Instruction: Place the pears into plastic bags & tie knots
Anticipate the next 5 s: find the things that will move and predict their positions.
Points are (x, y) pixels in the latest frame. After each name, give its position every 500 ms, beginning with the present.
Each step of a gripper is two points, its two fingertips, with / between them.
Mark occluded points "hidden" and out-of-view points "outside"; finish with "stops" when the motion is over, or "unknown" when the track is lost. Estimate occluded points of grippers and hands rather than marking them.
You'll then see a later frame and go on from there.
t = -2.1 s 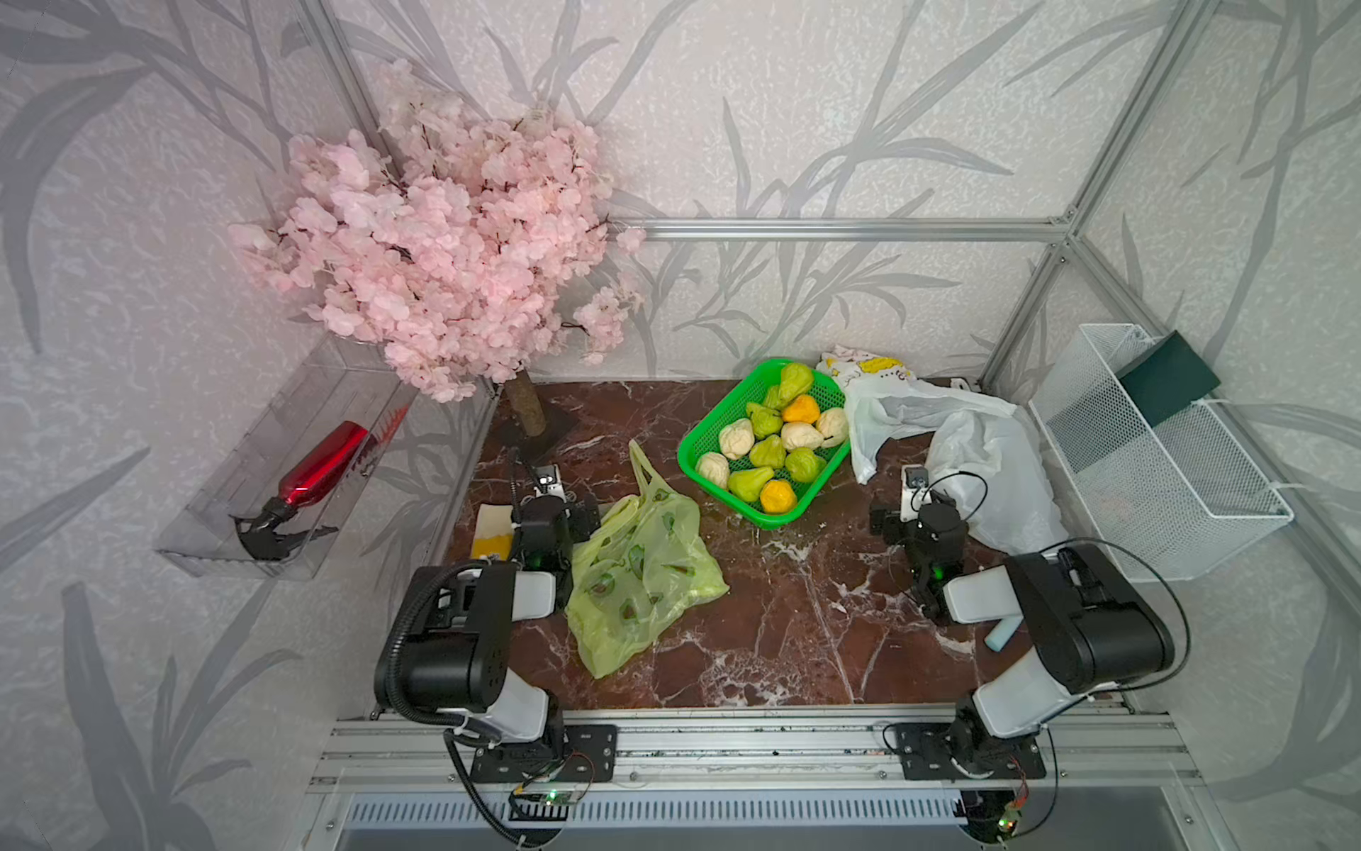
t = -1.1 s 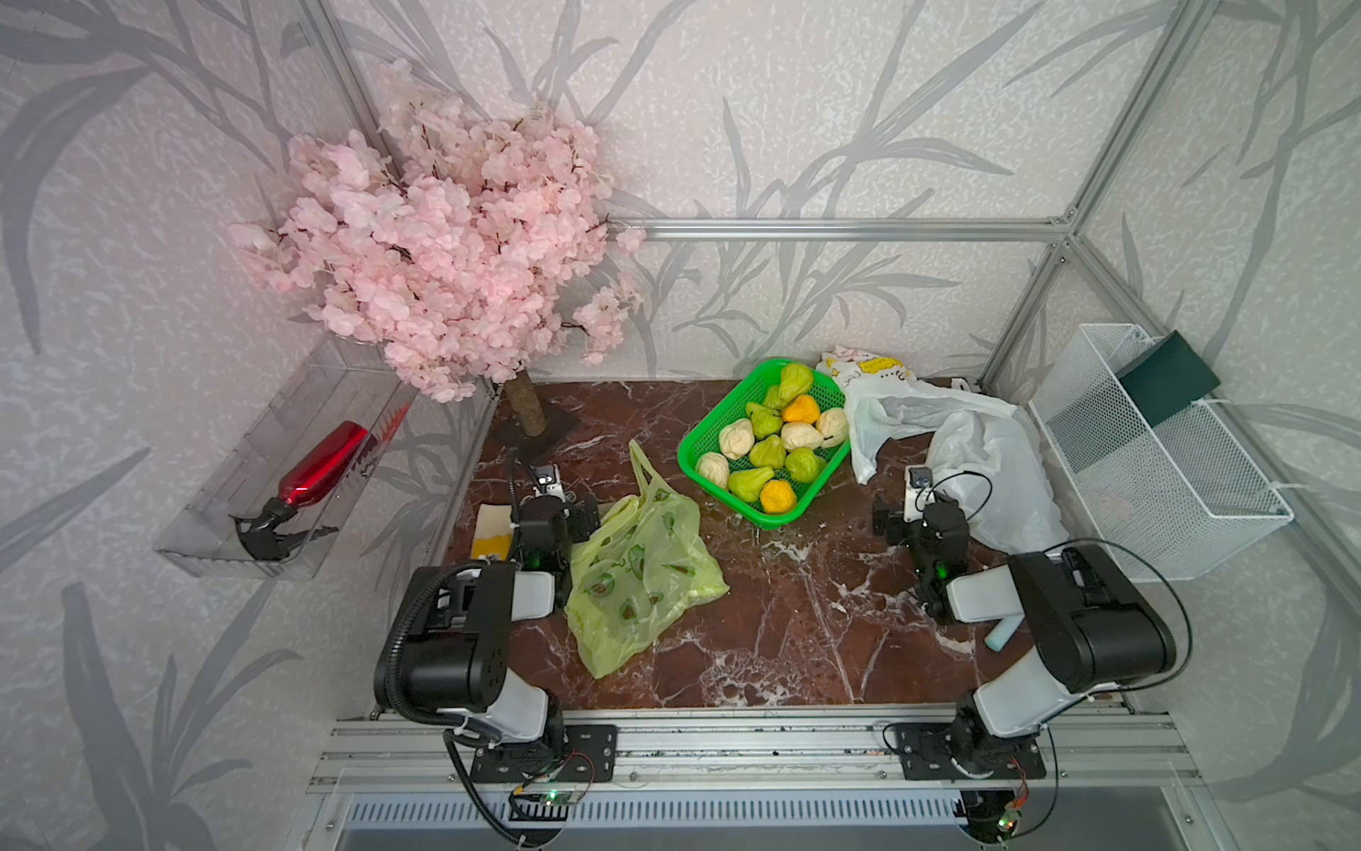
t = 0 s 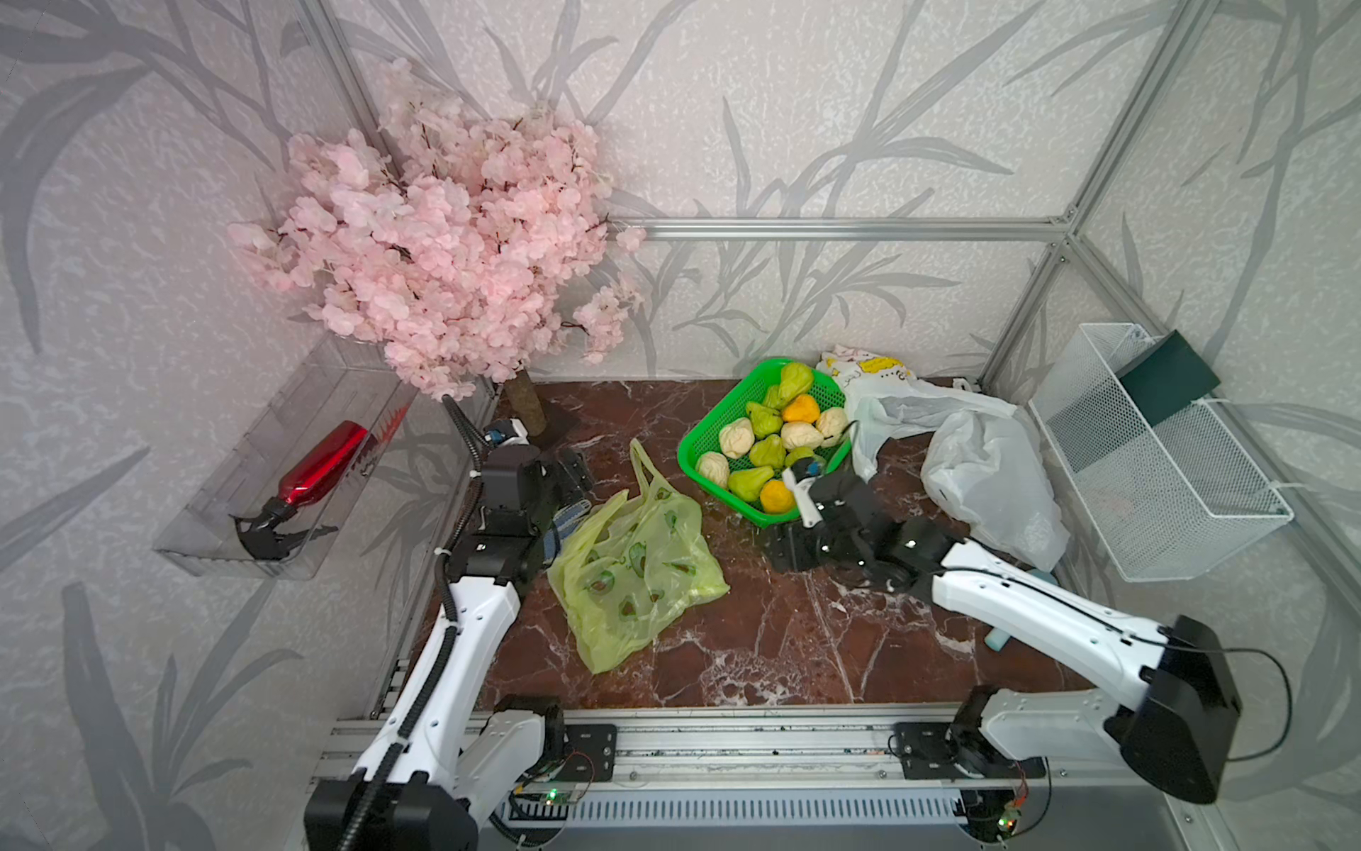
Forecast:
green avocado-print plastic bag: (638, 566) (636, 566) (632, 575) (670, 536) (735, 527) (738, 532) (737, 532) (717, 526) (699, 522) (683, 523) (653, 528)
robot's left gripper: (539, 475)/(580, 454) (549, 512)/(588, 496) (556, 510)/(584, 500) (573, 467)/(620, 456) (624, 482)/(668, 476) (678, 473)/(716, 478) (678, 462)/(718, 473) (681, 470)/(682, 471) (650, 426)/(652, 427) stops
robot's right gripper: (761, 539)/(800, 530) (655, 557)/(703, 538) (674, 571)/(676, 570) (728, 513)/(729, 512) (773, 552)/(775, 551) (783, 557)/(784, 557) (781, 555)/(783, 554) (780, 558)/(782, 557) (792, 520)/(822, 512) (718, 461)/(723, 460) (662, 522)/(669, 521)

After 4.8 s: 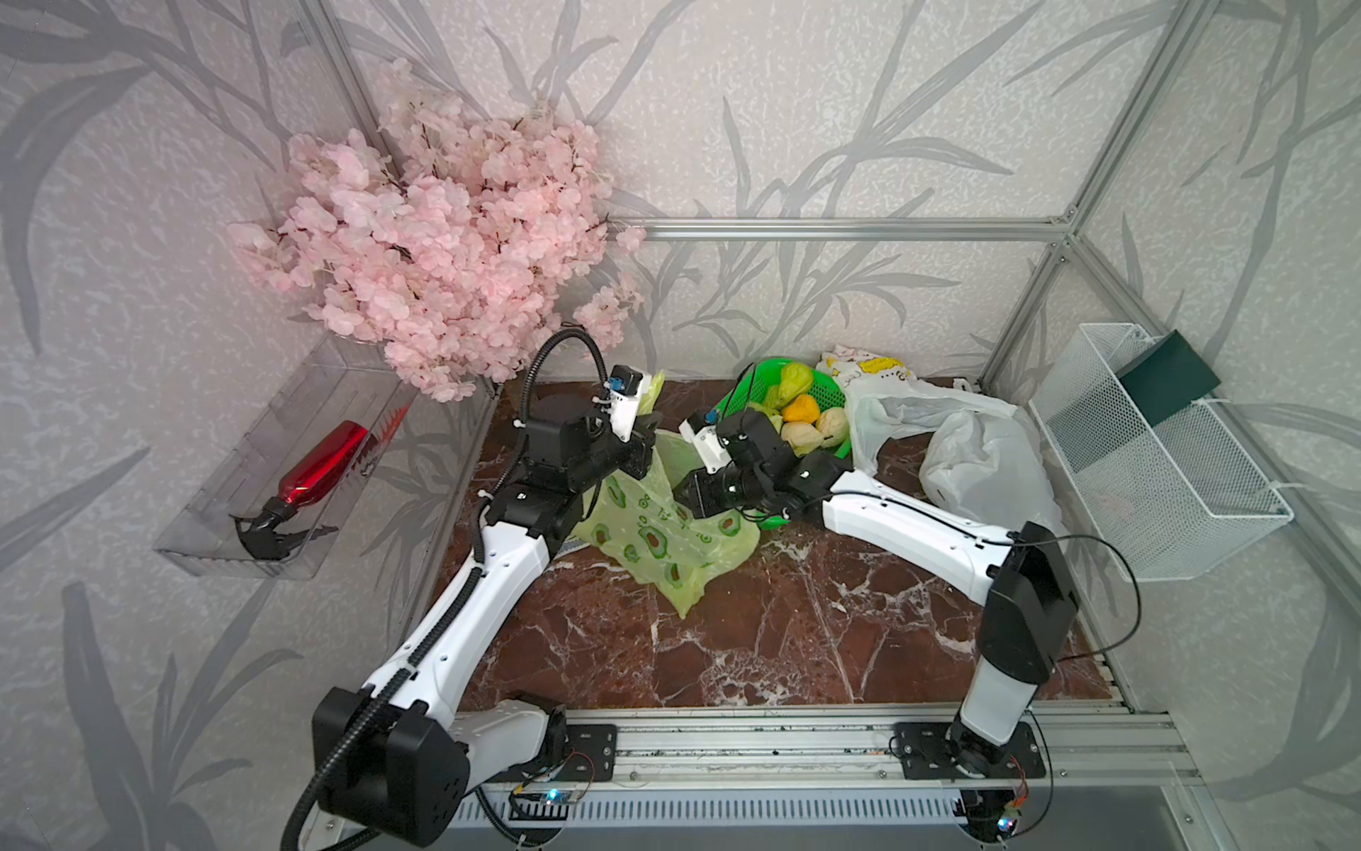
green avocado-print plastic bag: (663, 523) (644, 534) (651, 546) (655, 553) (655, 553) (656, 553) (662, 555) (640, 551) (651, 555) (627, 534) (618, 554)
green pear: hidden hidden hidden (768, 451) (768, 451) (760, 456) (724, 480) (691, 515) (706, 504) (685, 521) (662, 532)
robot's left gripper: (658, 416)/(659, 417) (639, 426)/(640, 427) (641, 434)/(643, 435) (637, 441)/(638, 441) (638, 441)/(639, 442) (643, 442)/(644, 442) (659, 439)/(660, 440) (669, 436)/(671, 437) (670, 438)/(671, 439) (682, 444)/(683, 445) (663, 447)/(664, 447)
robot's right gripper: (671, 496)/(676, 495) (721, 445)/(739, 446) (751, 457)/(783, 457) (755, 446)/(788, 447) (756, 444)/(779, 443) (772, 424)/(784, 423) (733, 443)/(742, 443) (700, 497)/(708, 500) (715, 485)/(722, 487) (693, 504)/(700, 510) (656, 503)/(666, 507)

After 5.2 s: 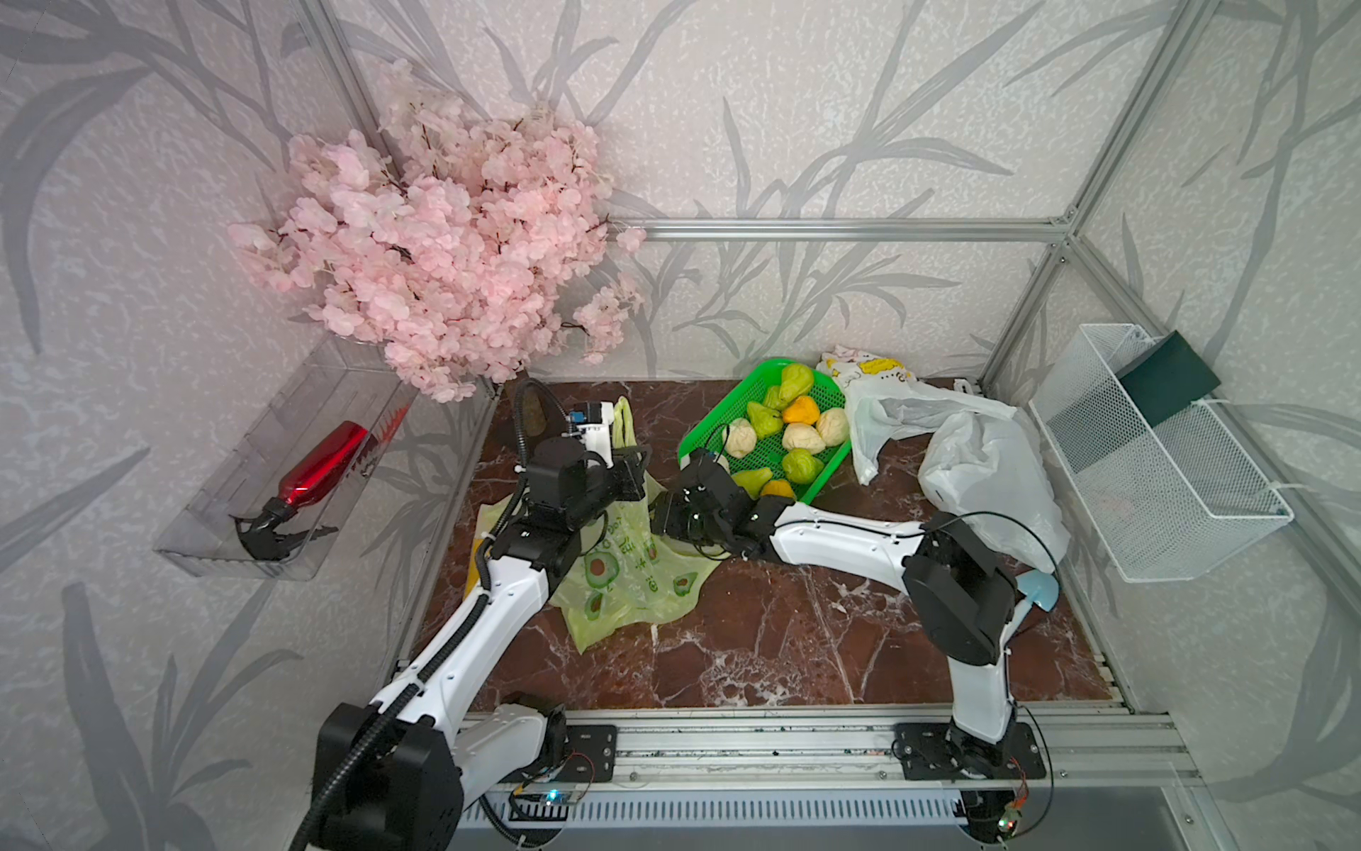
green pear: (653, 536) (632, 560) (632, 560) (632, 560) (632, 560) (632, 560) (632, 560) (631, 560) (624, 566) (610, 574) (609, 577)
orange fruit: (778, 496) (778, 496) (778, 496) (776, 498) (776, 498) (776, 498) (766, 502) (717, 522) (674, 542) (663, 551) (662, 565)
robot's right gripper: (645, 511)/(670, 518) (736, 437)/(767, 442) (742, 470)/(770, 471) (744, 469)/(775, 471) (743, 475)/(775, 478) (758, 498)/(788, 489) (762, 486)/(785, 477) (708, 525)/(732, 520) (661, 523)/(682, 531) (638, 531)/(658, 541) (636, 528)/(664, 539)

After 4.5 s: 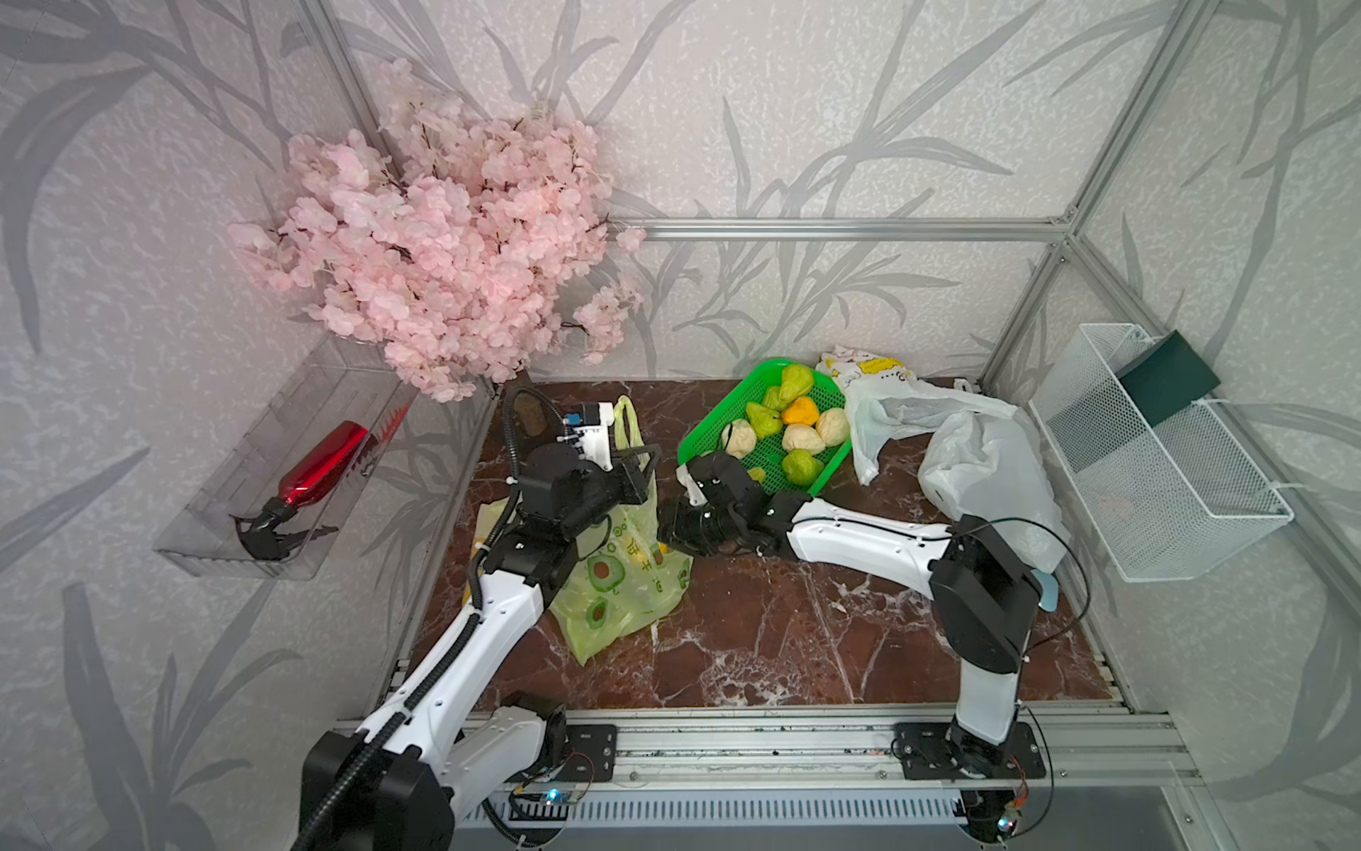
orange fruit: (663, 551) (662, 565) (661, 579) (661, 579) (661, 579) (661, 579) (661, 579) (661, 579) (660, 579) (651, 584) (651, 587)
yellow-green pear: (742, 483) (742, 483) (742, 483) (742, 483) (742, 483) (743, 485) (741, 477) (723, 470) (661, 531) (664, 547) (666, 549)
robot's right gripper: (638, 531)/(658, 541) (636, 528)/(665, 538) (759, 446)/(792, 453) (740, 470)/(766, 483) (751, 447)/(760, 451) (730, 465)/(766, 468) (731, 490)/(760, 489) (698, 483)/(727, 478) (637, 535)/(664, 538) (644, 508)/(677, 509) (720, 446)/(753, 460)

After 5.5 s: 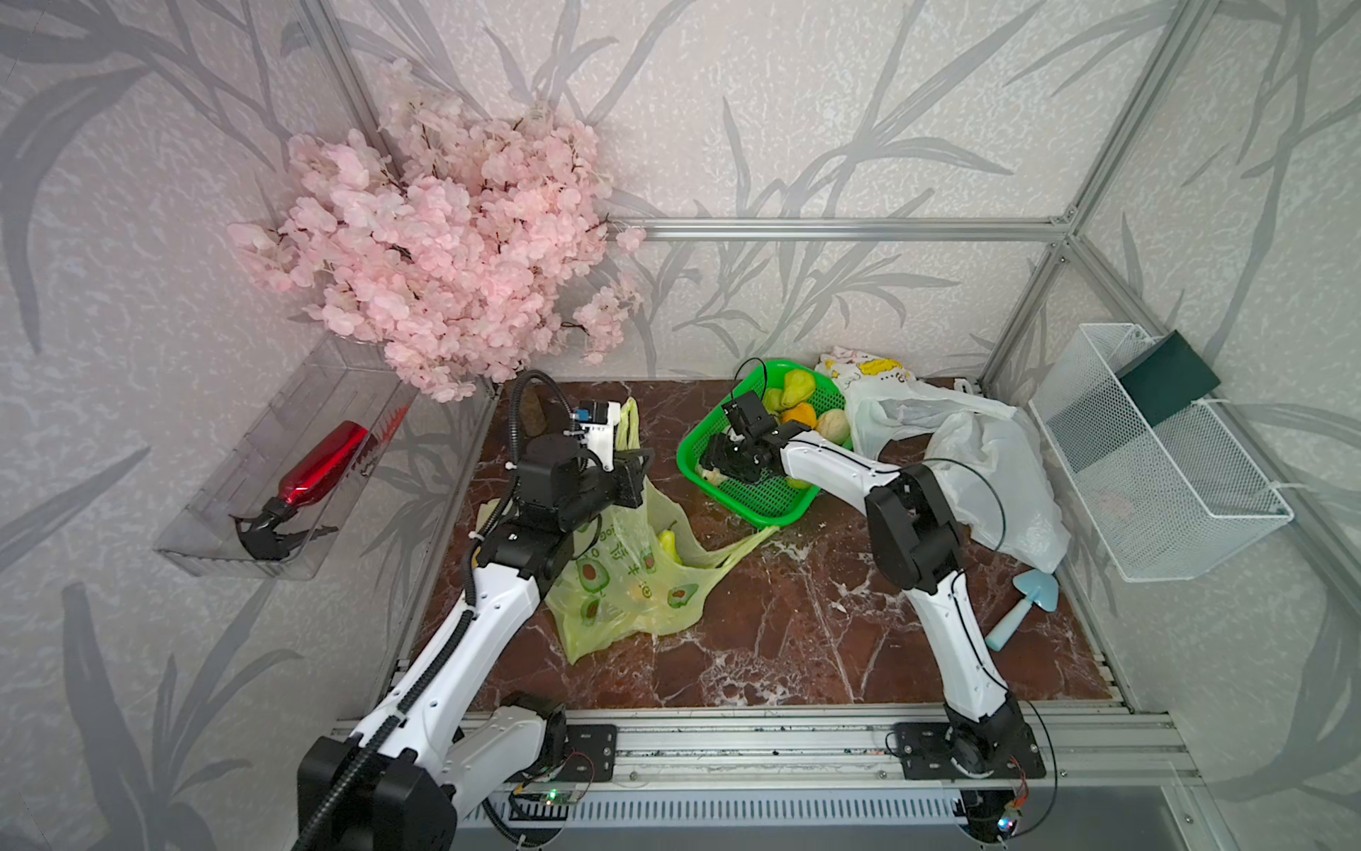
green avocado-print plastic bag: (627, 566) (627, 566) (627, 566) (629, 566) (632, 566) (643, 559) (701, 526) (751, 530) (758, 539) stops
green pear: (608, 579) (608, 579) (608, 579) (608, 579) (608, 579) (620, 578) (681, 577) (717, 594) (706, 595) stops
orange fruit: (651, 587) (651, 587) (651, 587) (651, 587) (651, 587) (651, 587) hidden hidden hidden hidden (795, 549)
cream-white pear: (712, 468) (723, 462) (672, 531) (654, 549) (644, 560) (644, 560) hidden hidden hidden hidden hidden
robot's left gripper: (650, 452)/(651, 453) (650, 455)/(651, 455) (656, 459)/(657, 459) (653, 456)/(654, 456) (646, 458)/(647, 458) (647, 460)/(649, 460) (630, 462)/(632, 463) (697, 478)/(698, 478) (710, 483)/(711, 484) (727, 490)/(727, 491) (713, 478)/(722, 488)
robot's right gripper: (702, 460)/(726, 469) (714, 455)/(737, 457) (657, 530)/(678, 531) (622, 535)/(662, 535) (751, 518)/(797, 529) (742, 531)/(758, 536) (727, 443)/(729, 443) (788, 440)/(790, 439) (786, 430)/(821, 408) (702, 478)/(719, 450) (701, 444)/(703, 441)

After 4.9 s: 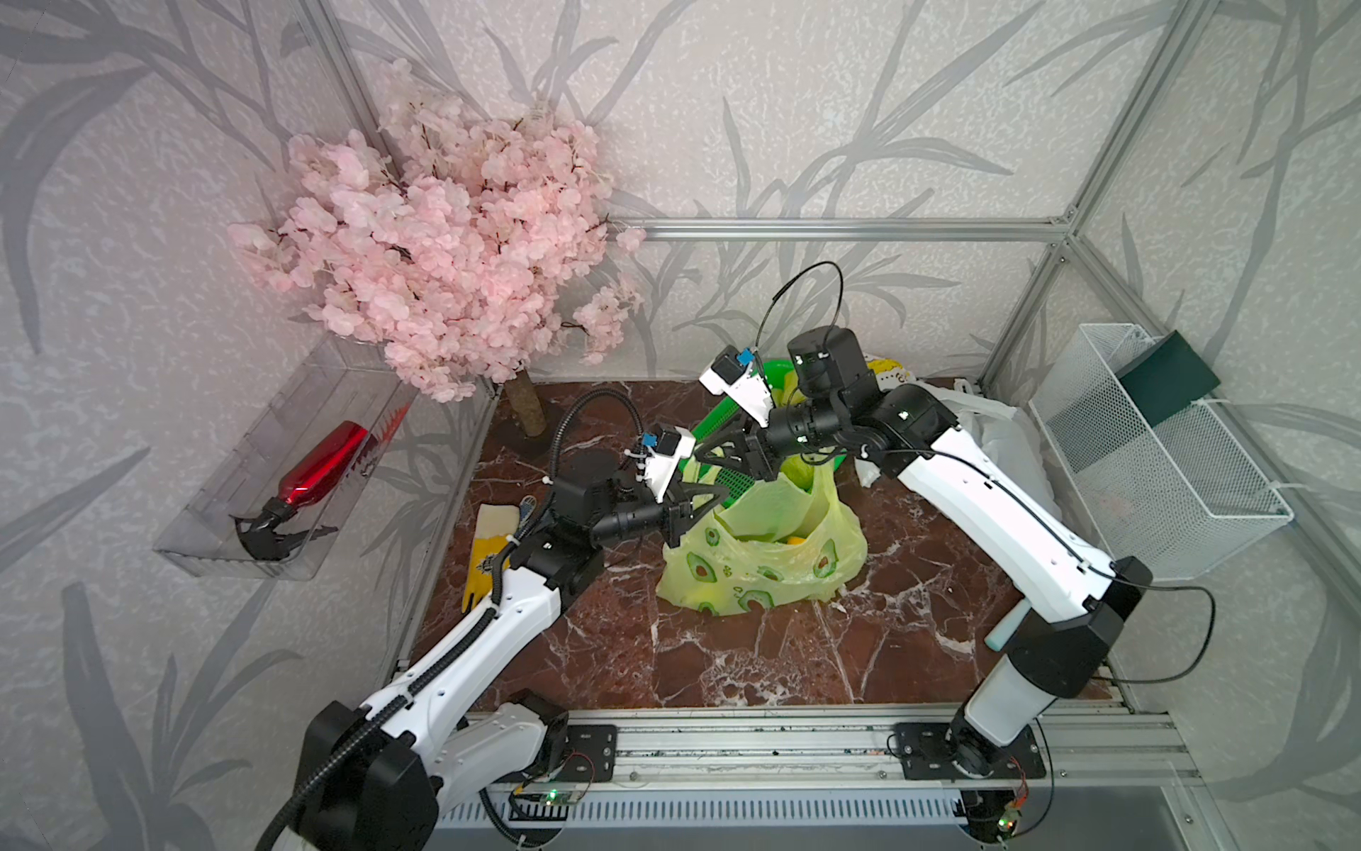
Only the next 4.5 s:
robot's left gripper: (725, 489)/(726, 491) (708, 461)/(723, 477) (711, 465)/(712, 466) (706, 463)/(707, 464) (705, 465)/(706, 465) (727, 464)/(729, 465) (733, 491)/(738, 500) (732, 482)/(737, 494) (734, 478)/(735, 479) (735, 481)/(735, 482)
robot's right gripper: (697, 455)/(700, 448) (700, 438)/(701, 437) (707, 421)/(721, 422) (835, 479)/(860, 464) (811, 474)/(828, 458) (781, 489)/(782, 488) (738, 497)/(739, 495) (727, 498)/(727, 496) (741, 457)/(756, 440) (711, 435)/(722, 426)

